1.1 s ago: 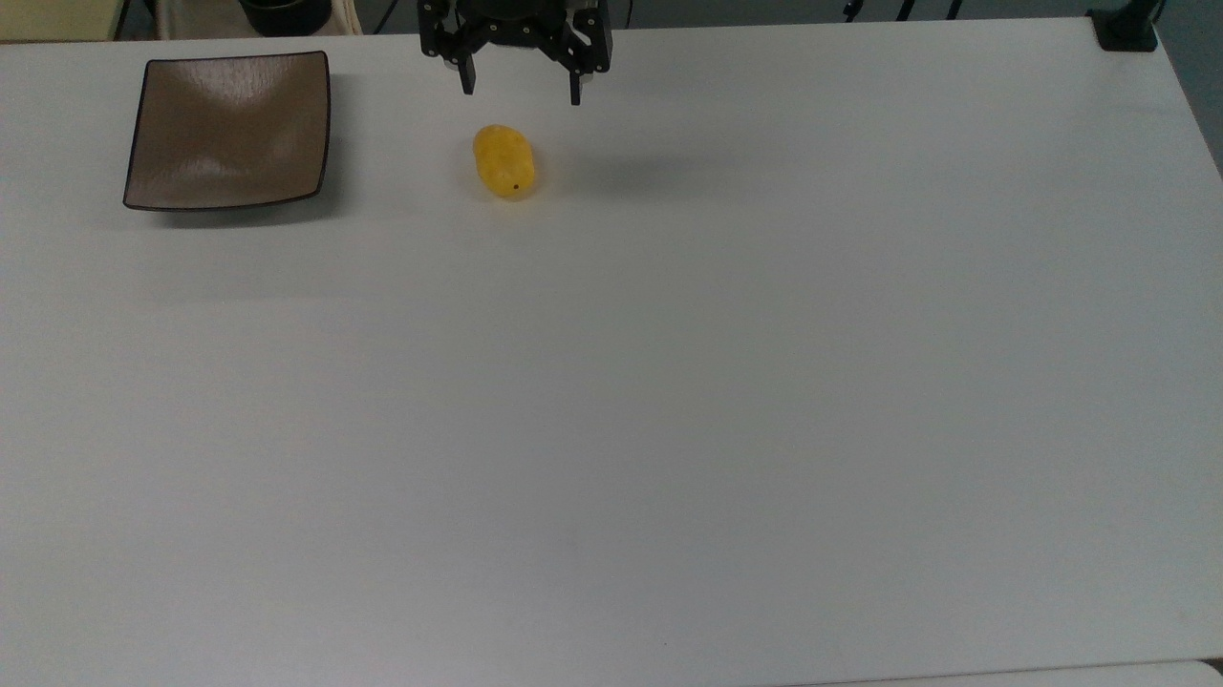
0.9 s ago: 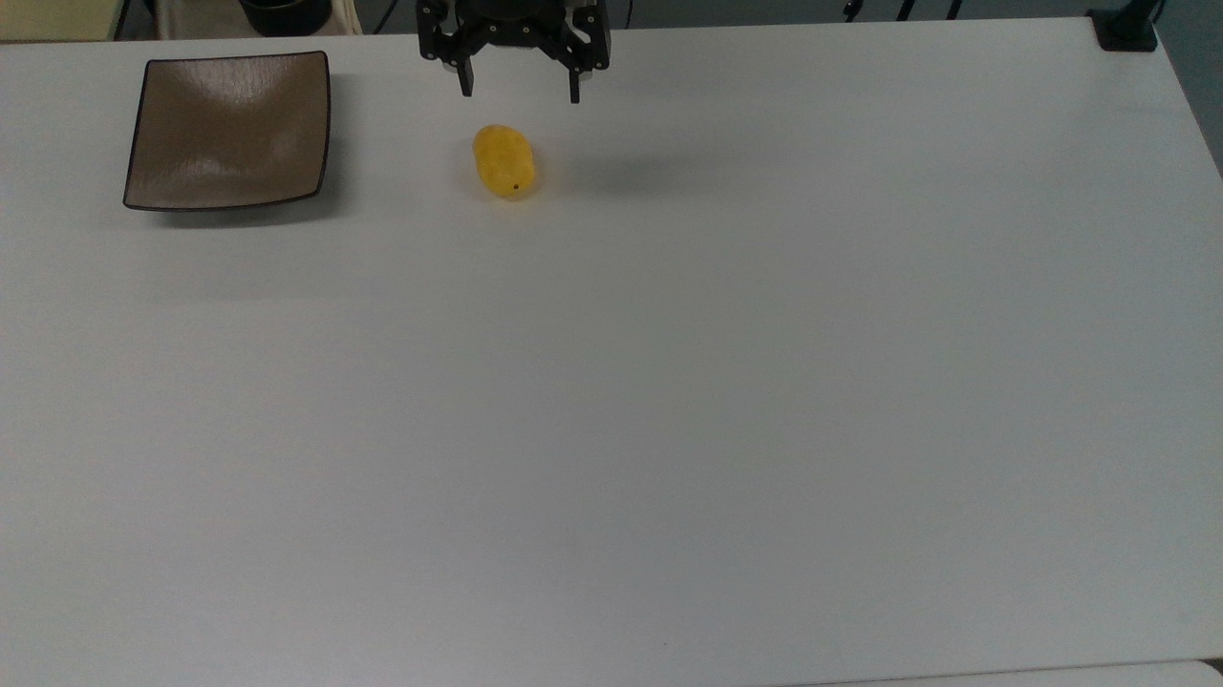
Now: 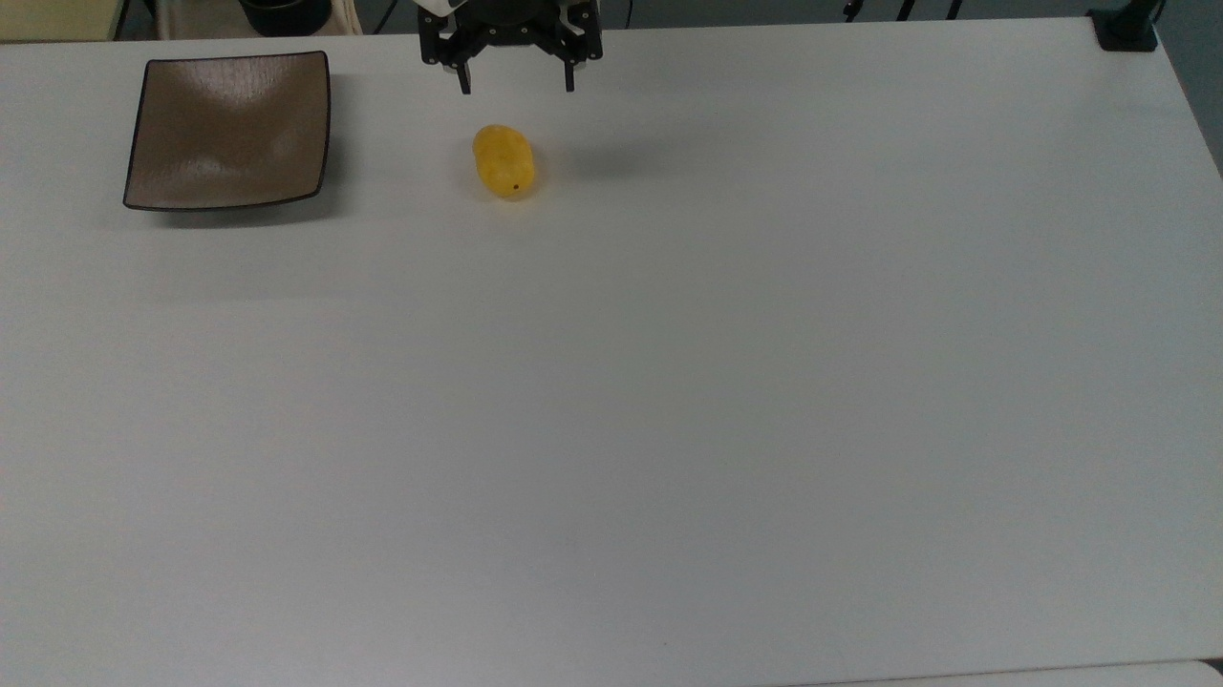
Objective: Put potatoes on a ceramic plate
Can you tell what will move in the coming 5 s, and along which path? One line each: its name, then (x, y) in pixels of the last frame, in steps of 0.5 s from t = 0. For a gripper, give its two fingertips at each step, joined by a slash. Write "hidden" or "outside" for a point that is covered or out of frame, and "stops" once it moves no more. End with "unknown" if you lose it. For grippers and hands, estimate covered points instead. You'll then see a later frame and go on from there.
yellow potato: (504, 162) (504, 162) (504, 162) (504, 162) (504, 162) (494, 162) (479, 157) (419, 139) (341, 121) (274, 121) (231, 142)
gripper: (471, 84)/(564, 81) (459, 89)/(544, 81) (450, 118)/(530, 110) (460, 145)/(534, 127) (460, 167)/(529, 148) (468, 168)/(518, 155) (451, 162)/(504, 150) (389, 145)/(446, 138) (309, 125)/(367, 116) (254, 124)/(314, 118) (231, 127)/(316, 118)

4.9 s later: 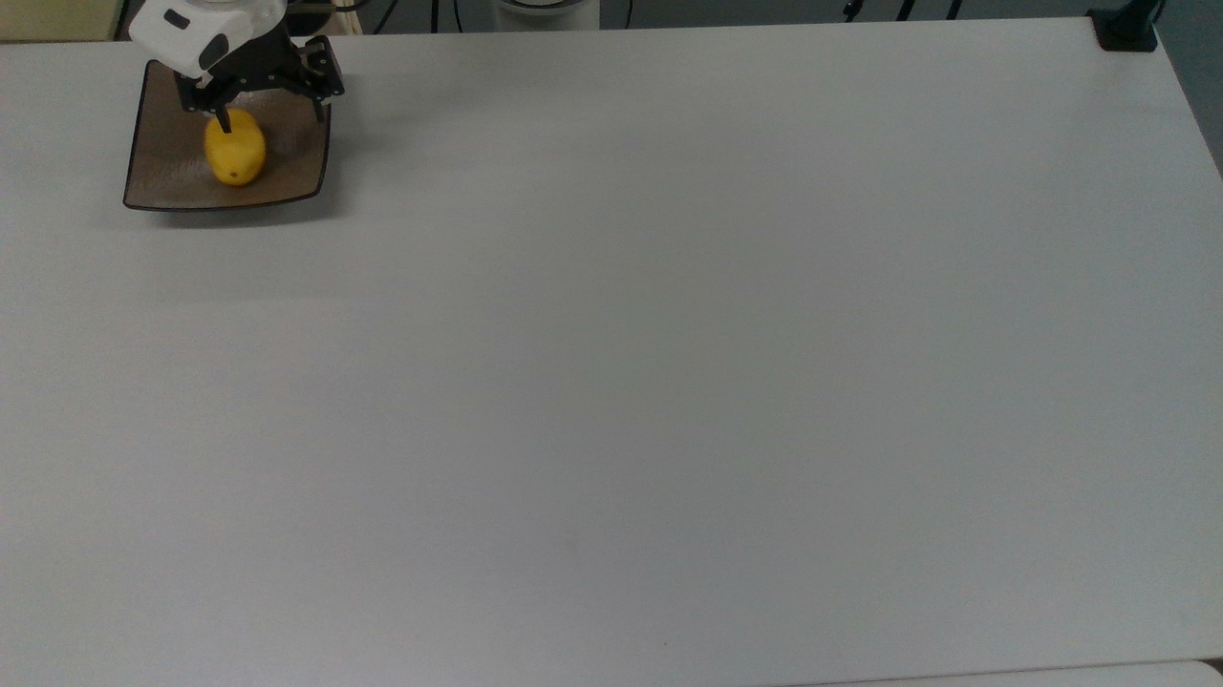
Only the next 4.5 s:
yellow potato: (235, 147) (221, 129) (231, 120) stops
gripper: (233, 127)/(317, 118) (222, 117)/(308, 109) (242, 75)/(329, 66) (303, 46)/(396, 43) (371, 24)/(469, 30) (385, 70)/(484, 89) (393, 87)/(489, 105) (394, 88)/(490, 106) (405, 99)/(499, 116) (408, 102)/(501, 118)

